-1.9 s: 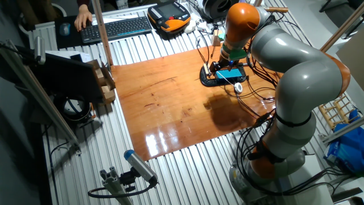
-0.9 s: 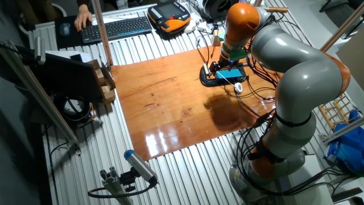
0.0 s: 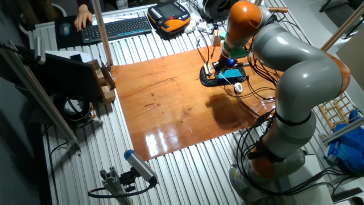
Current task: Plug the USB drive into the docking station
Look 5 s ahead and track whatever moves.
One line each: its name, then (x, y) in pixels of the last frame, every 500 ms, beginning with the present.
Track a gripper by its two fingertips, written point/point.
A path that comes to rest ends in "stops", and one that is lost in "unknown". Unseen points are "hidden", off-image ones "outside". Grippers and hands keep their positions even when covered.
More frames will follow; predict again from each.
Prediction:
gripper: (216, 74)/(222, 73) (219, 73)/(219, 73) (219, 72)/(219, 72) (220, 71)/(220, 71) (221, 68)/(221, 68) (218, 66)/(218, 66) (217, 66)/(217, 66) (217, 66)/(217, 66) (217, 66)/(217, 66) (218, 61)/(218, 61) (219, 60)/(219, 60)

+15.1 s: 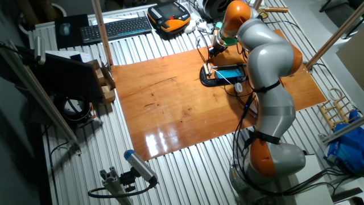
gripper: (209, 57)/(213, 56) (209, 57)/(213, 56) (209, 57)/(213, 56) (209, 57)/(212, 56) (210, 56)/(211, 56) (210, 56)/(211, 56) (211, 53)/(212, 53) (212, 50)/(214, 50) (213, 47)/(214, 47) (213, 45)/(214, 45) (212, 45)/(213, 44)

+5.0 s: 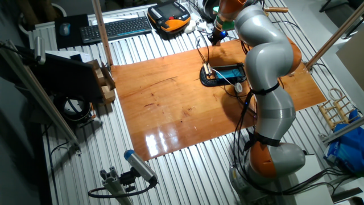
gripper: (212, 45)/(213, 44) (211, 45)/(212, 44) (210, 43)/(211, 43) (209, 42)/(210, 42) (210, 42)/(211, 42) (210, 45)/(211, 44) (211, 51)/(213, 50) (211, 56)/(212, 56) (209, 61)/(210, 60) (208, 62)/(209, 62) (208, 64)/(209, 64)

